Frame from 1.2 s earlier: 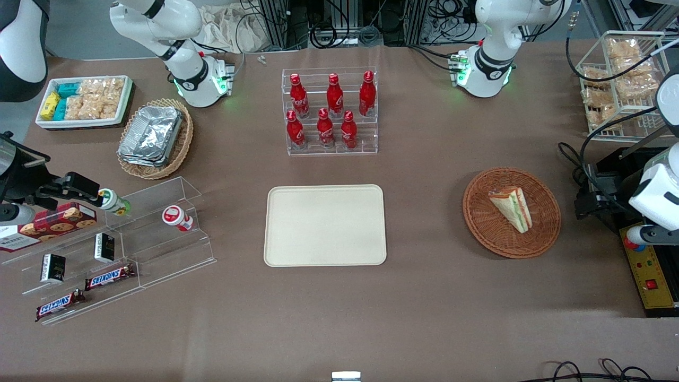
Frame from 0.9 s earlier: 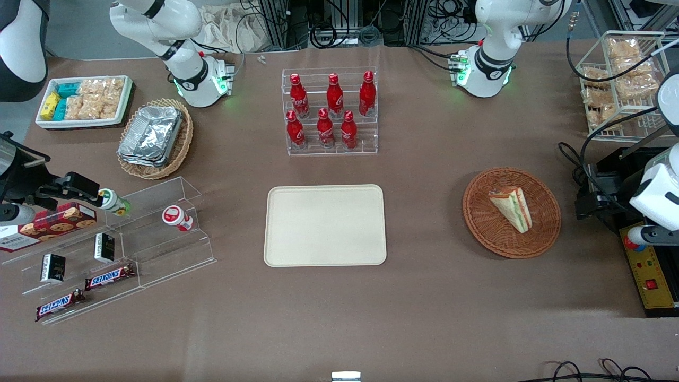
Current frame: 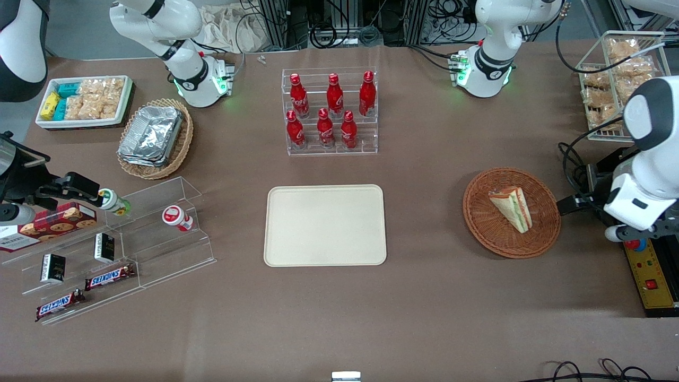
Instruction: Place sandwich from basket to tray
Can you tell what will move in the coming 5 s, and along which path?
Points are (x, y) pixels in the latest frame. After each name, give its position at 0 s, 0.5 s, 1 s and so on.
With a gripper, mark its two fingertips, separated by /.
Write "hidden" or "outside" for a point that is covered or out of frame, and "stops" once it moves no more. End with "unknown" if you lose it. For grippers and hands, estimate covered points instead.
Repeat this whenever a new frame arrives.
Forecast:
triangular sandwich: (512, 208) (512, 208) (512, 208) (512, 208) (512, 208) (513, 208) (519, 208) (507, 207) (448, 208) (402, 214) (372, 223)
gripper: (561, 213)/(599, 207) (533, 204)/(563, 190) (519, 204)/(544, 189) (514, 209)/(536, 193) (508, 209)/(528, 193) (503, 206)/(514, 197) (516, 202)/(523, 196) (512, 201)/(517, 198) (436, 190)/(442, 188) (382, 195)/(388, 193) (364, 209)/(370, 209)

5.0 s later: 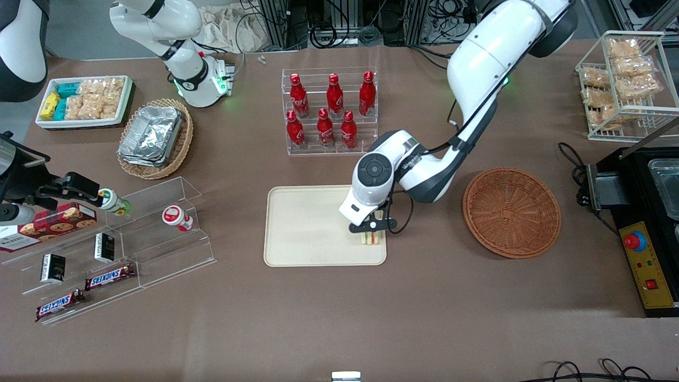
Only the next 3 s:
gripper: (364, 210)/(370, 209) (364, 217)/(372, 216) (367, 221)/(395, 217) (431, 217)/(466, 204) (524, 223)/(565, 210) (589, 213)/(639, 210) (632, 201)/outside

